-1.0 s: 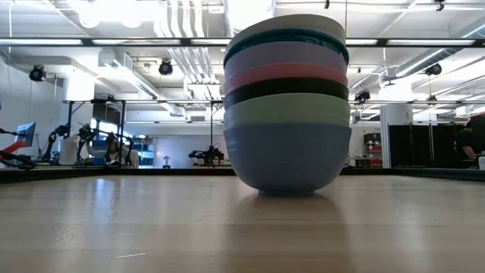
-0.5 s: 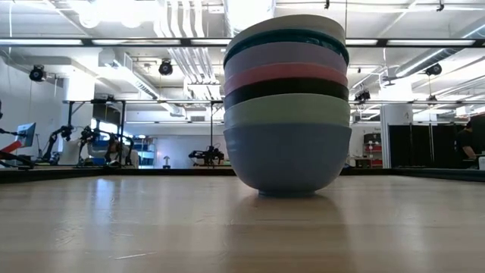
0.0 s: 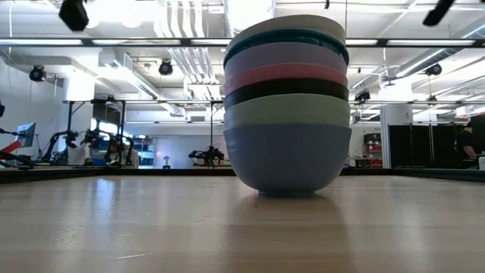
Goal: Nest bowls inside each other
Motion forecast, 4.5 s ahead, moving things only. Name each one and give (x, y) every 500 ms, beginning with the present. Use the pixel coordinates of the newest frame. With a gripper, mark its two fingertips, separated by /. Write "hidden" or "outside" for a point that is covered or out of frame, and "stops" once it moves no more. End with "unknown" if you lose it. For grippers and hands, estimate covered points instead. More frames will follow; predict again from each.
robot's left gripper: outside (117, 12)/(115, 6) (127, 56)/(126, 51) (121, 77)/(119, 71) (122, 89)/(120, 83) (123, 99)/(121, 95) (123, 104)/(121, 100) stops
robot's right gripper: outside outside (370, 62)/(370, 62) (370, 86)/(370, 86) stops

